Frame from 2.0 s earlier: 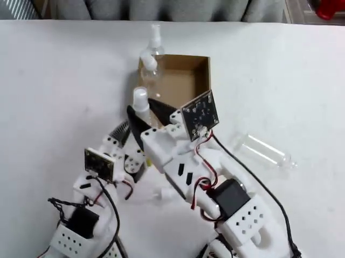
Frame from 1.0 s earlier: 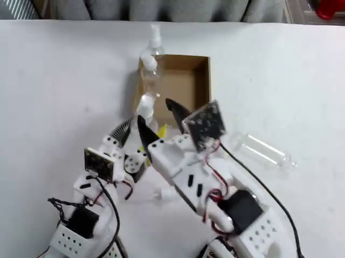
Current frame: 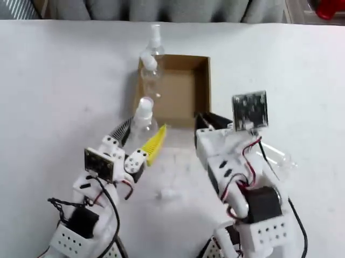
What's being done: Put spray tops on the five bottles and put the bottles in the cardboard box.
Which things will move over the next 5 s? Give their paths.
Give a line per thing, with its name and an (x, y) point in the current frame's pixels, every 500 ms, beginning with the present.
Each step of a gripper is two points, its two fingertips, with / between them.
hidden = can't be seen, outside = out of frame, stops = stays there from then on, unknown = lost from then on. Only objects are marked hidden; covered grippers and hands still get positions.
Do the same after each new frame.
clear plastic bottle: (143, 137) (143, 137) (143, 137) (142, 138) (143, 138) (141, 142) (133, 137) (131, 119) (129, 107) stops
white spray top: (144, 111) (144, 111) (142, 112) (141, 113) (142, 113) (142, 116) (133, 109) (123, 87) (102, 77) (98, 77) (101, 79)
left gripper: (133, 117)/(166, 124) (133, 117)/(166, 124) (133, 117)/(165, 124) (133, 118)/(165, 126) (134, 119)/(165, 126) (132, 125)/(162, 132) (122, 119)/(154, 127) (119, 103)/(150, 105) (103, 92)/(138, 86) (100, 92)/(134, 84) (102, 94)/(136, 88)
right gripper: (197, 113)/(205, 112) (192, 106)/(198, 104) (172, 99)/(178, 97) (161, 100)/(166, 98) (185, 106)/(190, 105) (205, 126)/(211, 124) (215, 143)/(221, 141) (215, 137)/(220, 135) (169, 132)/(175, 129) (130, 148)/(133, 144) (122, 146)/(127, 138)

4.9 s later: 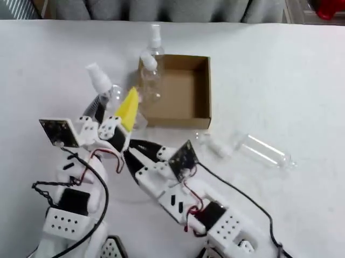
clear plastic bottle: (126, 107) (126, 112) (126, 114) (128, 118) (129, 120) (133, 114) (134, 107) (136, 100) (138, 92) (142, 90) (144, 92)
white spray top: (99, 78) (108, 82) (112, 83) (110, 94) (107, 104) (111, 103) (112, 93) (113, 83) (118, 72) (127, 68) (134, 69)
left gripper: (101, 94)/(135, 87) (105, 95)/(139, 93) (108, 97)/(141, 96) (105, 104)/(141, 103) (102, 110)/(141, 106) (106, 109)/(145, 104) (109, 100)/(145, 96) (111, 92)/(145, 87) (114, 80)/(148, 77) (124, 77)/(154, 76) (130, 79)/(158, 79)
right gripper: (122, 147)/(126, 139) (125, 142)/(130, 135) (126, 140)/(132, 134) (125, 143)/(131, 137) (129, 142)/(134, 137) (152, 131)/(156, 128) (181, 118)/(185, 117) (210, 106)/(214, 105) stops

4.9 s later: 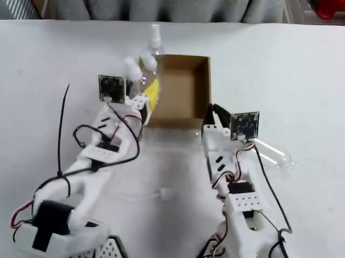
clear plastic bottle: (144, 92) (145, 96) (146, 99) (147, 100) (147, 101) (148, 100) stops
white spray top: (133, 69) (137, 72) (140, 75) (142, 76) (143, 76) (145, 76) (148, 75) stops
left gripper: (130, 78)/(157, 79) (132, 82)/(159, 83) (134, 85)/(160, 87) (136, 86)/(160, 89) (135, 86)/(163, 90) (135, 86)/(168, 92) (135, 86)/(173, 95) (135, 87)/(178, 97) (133, 90)/(177, 101) (126, 96)/(173, 107) (113, 116)/(162, 124)

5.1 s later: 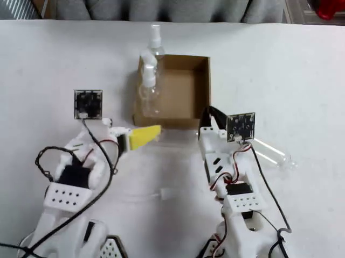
left gripper: (111, 119)/(161, 126) (101, 134)/(150, 150) (95, 138)/(123, 147) (89, 141)/(101, 144) (89, 144)/(100, 148) (79, 143)/(90, 147) (73, 141)/(84, 144) (73, 141)/(84, 144) (71, 141)/(82, 144) (62, 142)/(72, 144) (53, 142)/(62, 145)
right gripper: (206, 106)/(210, 106) (206, 106)/(210, 106) (203, 110)/(208, 109) (198, 115)/(204, 113) (180, 151)/(190, 143) (168, 188)/(179, 176) (166, 201)/(176, 186) (164, 202)/(171, 187) (161, 199)/(165, 184) (157, 181)/(163, 167) (154, 164)/(161, 151)

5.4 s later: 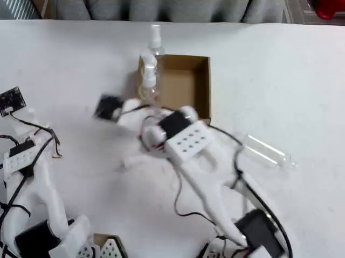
left gripper: (46, 143)/(54, 145) (63, 145)/(73, 149) (96, 151)/(100, 161) (121, 152)/(121, 173) (130, 153)/(131, 174) (133, 156)/(135, 170) (110, 142)/(116, 151) (87, 129)/(96, 133) (78, 129)/(91, 131) (80, 137)/(95, 141) (75, 143)/(92, 148)
right gripper: (151, 150)/(159, 137) (206, 148)/(217, 140) (233, 165)/(245, 160) (237, 176)/(248, 171) (237, 177)/(248, 171) (237, 177)/(248, 171) (237, 177)/(248, 171) (237, 177)/(248, 171) (237, 177)/(248, 171) (237, 177)/(248, 171) (229, 169)/(242, 162)

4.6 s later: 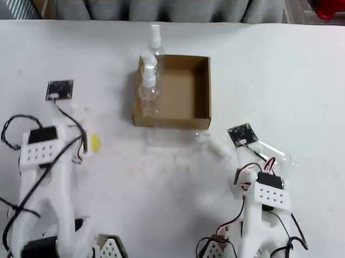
white spray top with tube: (224, 153) (224, 153) (224, 153) (224, 153) (223, 153) hidden hidden hidden (112, 146) stops
left gripper: (80, 139)/(96, 143) (74, 144)/(91, 149) (67, 149)/(85, 155) (63, 153)/(81, 160) stops
right gripper: (237, 177)/(248, 171) (227, 167)/(240, 160) (217, 158)/(233, 148) (209, 150)/(225, 141) (209, 149)/(221, 141) (190, 141)/(202, 135) (125, 143)/(136, 136) (103, 143)/(115, 135) (100, 145)/(115, 134) (129, 130)/(142, 121) (164, 140)/(177, 132)

